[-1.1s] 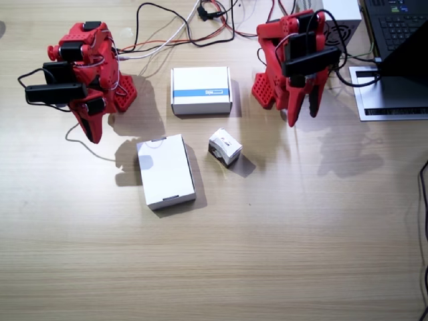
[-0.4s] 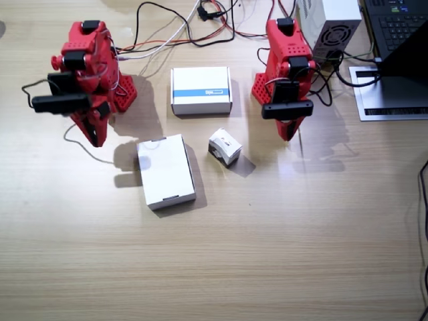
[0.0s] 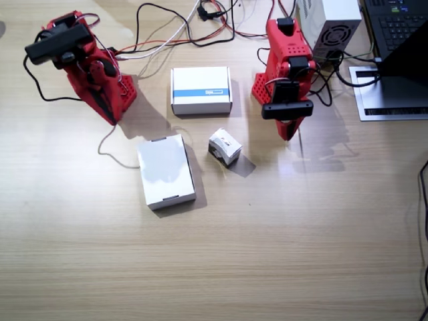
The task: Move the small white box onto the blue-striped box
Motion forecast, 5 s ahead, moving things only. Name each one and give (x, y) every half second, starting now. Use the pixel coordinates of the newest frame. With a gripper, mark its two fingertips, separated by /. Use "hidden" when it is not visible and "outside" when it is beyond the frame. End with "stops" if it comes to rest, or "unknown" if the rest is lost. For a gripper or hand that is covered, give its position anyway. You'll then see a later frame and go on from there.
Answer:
small white box: (225, 147) (225, 147) hidden hidden hidden (171, 152) (171, 154) (171, 154) (171, 154) (172, 154) (175, 133)
robot's left gripper: (288, 141)/(288, 141) (288, 142)/(288, 142) (288, 142)/(288, 142) (288, 142)/(288, 142) (288, 142)/(288, 142) (288, 142)/(288, 142) (272, 108)/(262, 109) (198, 136)/(176, 141) (188, 152)/(164, 157) (182, 157)/(158, 160) (184, 138)/(168, 138)
robot's right gripper: (118, 125)/(118, 125) (211, 123)/(229, 106) (218, 160)/(234, 144) (220, 161)/(228, 154) (193, 151)/(204, 145) (162, 158)/(181, 151) (110, 148)/(142, 145) (114, 150)/(144, 150) stops

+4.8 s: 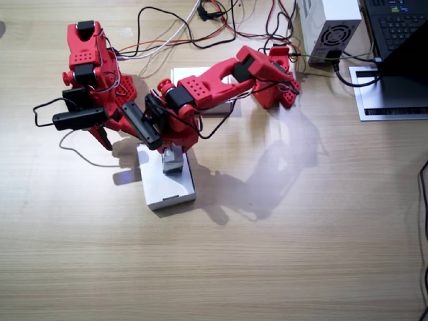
small white box: (173, 154) (177, 103) (189, 77) (193, 69) stops
large plain white box: (167, 172) (167, 172) (167, 172) (167, 172) (160, 175) (156, 176) stops
robot's left gripper: (183, 155)/(167, 157) (186, 103)/(170, 101) (199, 79)/(186, 76) (200, 68)/(184, 61) (294, 148)/(294, 148) (294, 141)/(294, 141) stops
robot's right gripper: (112, 150)/(143, 149) (115, 149)/(145, 148) (116, 149)/(147, 148) (117, 149)/(147, 148) (119, 150)/(120, 150) (119, 148)/(119, 148) (110, 150)/(110, 150) (98, 147)/(99, 147) stops

